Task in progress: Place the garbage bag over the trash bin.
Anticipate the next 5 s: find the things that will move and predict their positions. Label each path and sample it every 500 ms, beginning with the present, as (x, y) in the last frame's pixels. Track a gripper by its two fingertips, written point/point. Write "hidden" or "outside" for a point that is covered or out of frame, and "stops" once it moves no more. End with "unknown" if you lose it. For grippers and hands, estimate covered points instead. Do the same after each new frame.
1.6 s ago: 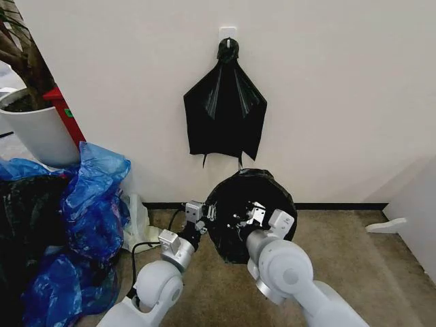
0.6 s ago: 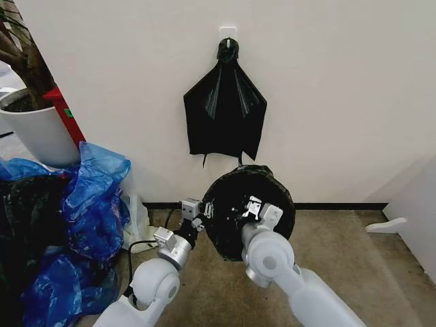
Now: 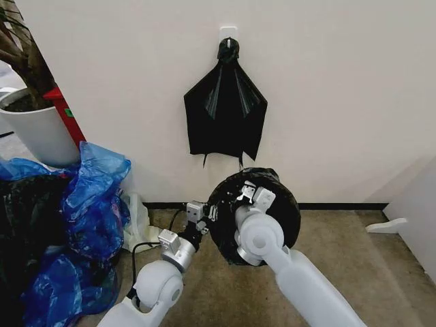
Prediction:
black garbage bag: (253, 215) (255, 215) (256, 215) (256, 214) (251, 215) (239, 219) (229, 224) (231, 237) (247, 249) (245, 255) (243, 255)
small round trash bin: (252, 218) (253, 218) (254, 218) (255, 217) (250, 217) (239, 221) (229, 227) (231, 240) (247, 252) (244, 258) (243, 258)
robot's left gripper: (219, 194)/(219, 194) (216, 192)/(217, 192) (219, 192)/(219, 193) (221, 192)/(221, 192) (216, 192)/(217, 192) (207, 197)/(208, 197) (197, 204)/(197, 204) (199, 216)/(200, 216) (215, 224)/(215, 224) (214, 231)/(215, 231) (206, 234)/(216, 233)
robot's right gripper: (227, 191)/(227, 191) (238, 201)/(238, 201) (241, 206)/(241, 206) (237, 207)/(237, 206) (234, 206)/(234, 206) (225, 206)/(225, 206) (232, 182)/(232, 182) (296, 188)/(292, 189) (311, 213)/(292, 214) (326, 212)/(296, 212) (325, 209)/(295, 209)

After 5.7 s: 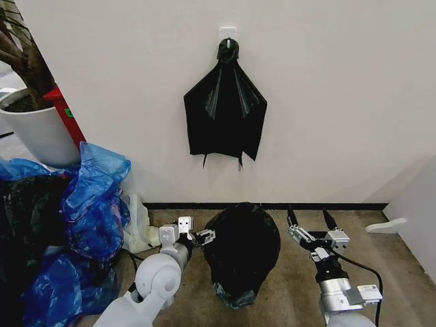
robot's left gripper: (190, 228)/(214, 227) (207, 239)/(229, 240) (208, 238)/(230, 239) (203, 230)/(225, 231) (205, 230)/(227, 231) (206, 229)/(228, 231) (205, 226)/(228, 225) (203, 211)/(225, 209) (168, 197)/(190, 195) (179, 194)/(204, 198) (125, 199)/(157, 201)
robot's right gripper: (320, 208)/(291, 207) (319, 210)/(290, 209) (270, 212)/(247, 211) (253, 234)/(232, 238) (233, 252)/(212, 265) (220, 260)/(199, 275) (221, 264)/(200, 281) (225, 242)/(202, 258) (250, 218)/(224, 226) (278, 210)/(251, 212) (320, 222)/(287, 223)

